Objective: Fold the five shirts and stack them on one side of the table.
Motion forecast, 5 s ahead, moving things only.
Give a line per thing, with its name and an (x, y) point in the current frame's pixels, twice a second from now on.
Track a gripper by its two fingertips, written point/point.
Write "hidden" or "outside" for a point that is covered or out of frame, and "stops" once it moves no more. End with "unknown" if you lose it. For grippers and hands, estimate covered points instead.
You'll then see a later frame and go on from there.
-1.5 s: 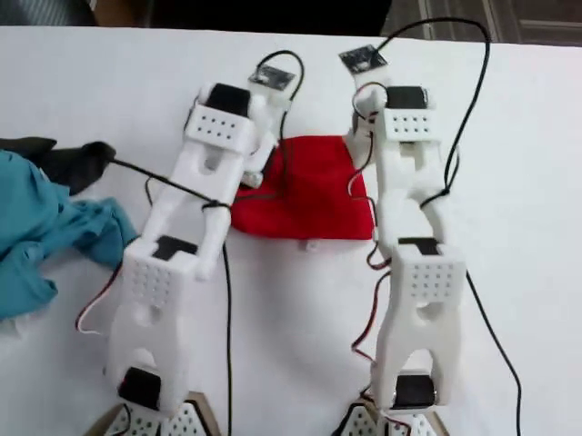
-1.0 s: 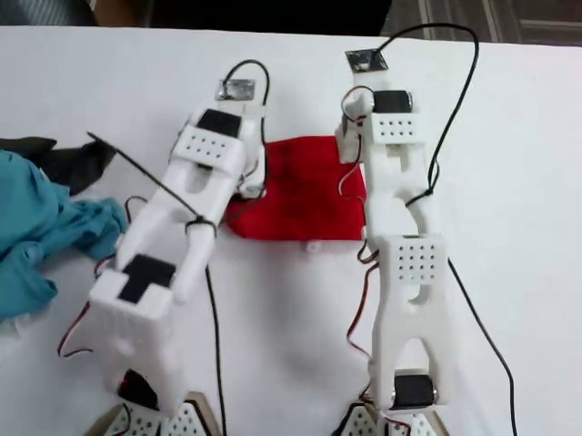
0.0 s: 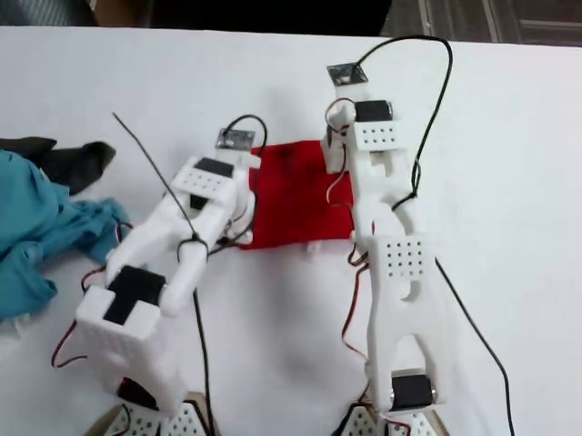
folded red shirt: (297, 193) (297, 193) (297, 193) (297, 193) (297, 193) (297, 193) (297, 193) (298, 193) (331, 195) (372, 194) (435, 183)
left gripper: (226, 232)/(235, 229) (224, 227)/(233, 224) (222, 222)/(232, 220) (194, 227)/(203, 225) (148, 238)/(157, 236) (111, 247)/(120, 245) stops
right gripper: (335, 174)/(344, 173) (335, 174)/(344, 172) (335, 173)/(345, 171) (334, 175)/(343, 174) (332, 180)/(341, 178) (326, 183)/(335, 182) (307, 183)/(316, 182) (322, 191)/(331, 189) (358, 194)/(367, 193) (404, 193)/(414, 193) (473, 184)/(482, 186)

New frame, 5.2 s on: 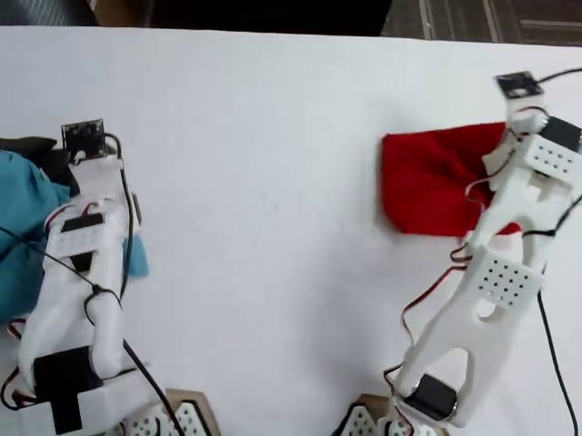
folded red shirt: (453, 180) (465, 179) (476, 183) stops
teal printed shirt: (45, 233) (45, 233) (45, 233) (45, 233) (45, 233) (45, 233) (45, 233) (45, 233) (112, 213) (194, 188) (260, 183)
left gripper: (113, 250)/(122, 247) (113, 250)/(122, 247) (113, 250)/(122, 247) (113, 250)/(122, 247) (113, 250)/(122, 247) (89, 235)/(104, 231) (23, 257)/(46, 250) (12, 271)/(28, 268) (81, 239)/(93, 238) (166, 198)/(176, 198) (238, 173)/(249, 176)
right gripper: (490, 184)/(499, 186) (502, 185)/(511, 187) (510, 190)/(519, 191) (513, 191)/(523, 193) (504, 179)/(513, 181) (423, 154)/(433, 154) (348, 172)/(360, 168) (364, 208)/(377, 203) (395, 216)/(409, 213) (426, 217)/(439, 217) (444, 218)/(457, 219)

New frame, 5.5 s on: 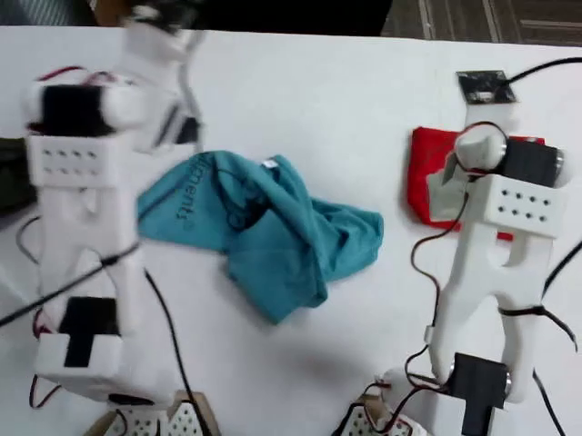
teal printed shirt: (264, 227) (258, 227) (261, 218) (269, 206) (288, 190) (281, 200) (276, 201) (277, 214) (280, 229) (284, 243) (292, 243)
left gripper: (141, 144)/(191, 136) (98, 202)/(131, 209) (118, 208)/(152, 216) (136, 214)/(170, 224) (144, 215)/(178, 225) (156, 204)/(190, 213) (165, 204)/(198, 209) (160, 224)/(188, 230) (151, 250)/(172, 258) (143, 275)/(156, 285) (188, 239)/(210, 252)
right gripper: (437, 217)/(455, 218) (286, 271)/(314, 252) (326, 242)/(345, 230) (365, 210)/(376, 205) (385, 177)/(399, 172) (355, 194)/(378, 184) (355, 221)/(372, 215) (368, 250)/(382, 244) (384, 279)/(396, 273) (400, 308)/(410, 302) (414, 306)/(424, 301)

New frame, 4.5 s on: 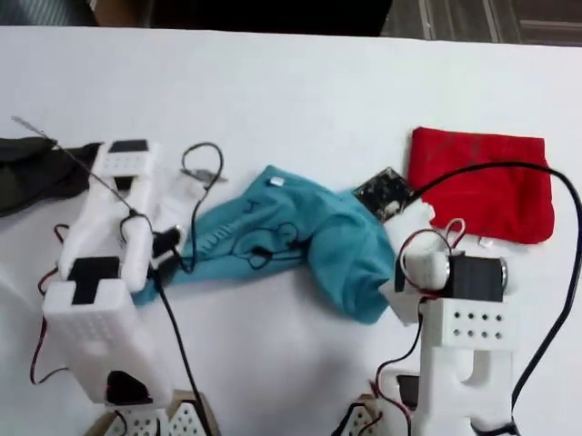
teal printed shirt: (284, 243) (292, 243) (297, 245) (291, 253) (284, 262) (282, 265) (276, 261) (267, 253) (257, 249) (246, 248) (236, 247)
left gripper: (143, 275)/(156, 285) (188, 239)/(210, 252) (218, 216)/(247, 231) (185, 245)/(213, 260) (152, 273)/(178, 288) (154, 246)/(181, 259) (164, 206)/(187, 215) (166, 182)/(178, 187) (153, 185)/(161, 189) (131, 206)/(138, 210) (108, 227)/(115, 231)
right gripper: (400, 308)/(410, 302) (414, 306)/(424, 301) (422, 303)/(433, 297) (411, 292)/(423, 286) (399, 281)/(413, 274) (405, 277)/(420, 269) (408, 278)/(423, 270) (402, 279)/(416, 273) (386, 275)/(402, 266) (363, 266)/(381, 254) (340, 257)/(361, 243)

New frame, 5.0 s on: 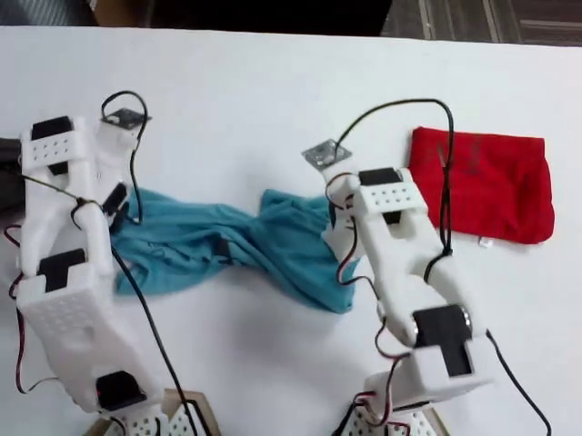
teal printed shirt: (236, 247) (236, 247) (236, 247) (237, 246) (245, 191) (253, 147) (266, 167) (273, 217) (260, 247) stops
left gripper: (108, 227)/(115, 231) (108, 227)/(115, 231) (108, 227)/(115, 231) (110, 226)/(117, 229) (107, 160)/(115, 163) (105, 112)/(114, 114) (113, 158)/(121, 162) (119, 229)/(132, 233) (106, 224)/(133, 231) (127, 266)/(158, 279) (134, 292)/(162, 307)
right gripper: (340, 257)/(361, 243) (341, 252)/(361, 239) (339, 246)/(352, 239) (345, 229)/(355, 224) (381, 149)/(392, 144) (415, 96)/(426, 91) (422, 141)/(433, 135) (406, 223)/(416, 217) (391, 272)/(401, 267) stops

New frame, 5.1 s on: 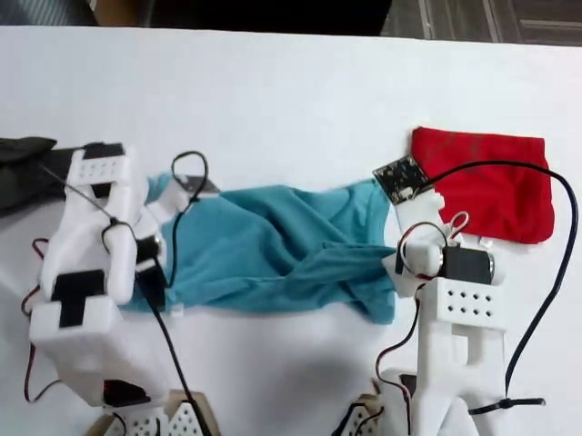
teal printed shirt: (260, 247) (260, 247) (260, 247) (260, 248) (260, 249) (260, 249) (266, 243) (250, 219) (218, 222) (208, 237) (204, 239)
left gripper: (135, 296)/(161, 311) (138, 294)/(164, 308) (142, 293)/(168, 306) (140, 299)/(163, 313) (137, 308)/(154, 322) (138, 310)/(152, 323) (125, 278)/(135, 287) (95, 217)/(103, 222) (77, 206)/(85, 211) (65, 233)/(73, 238) (53, 246)/(61, 250)
right gripper: (394, 272)/(404, 267) (395, 273)/(405, 267) (397, 273)/(407, 268) (397, 279)/(407, 273) (397, 286)/(406, 281) (397, 288)/(406, 283) (400, 268)/(410, 263) (425, 215)/(436, 210) (421, 185)/(437, 179) (321, 216)/(343, 202) (254, 253)/(279, 235)

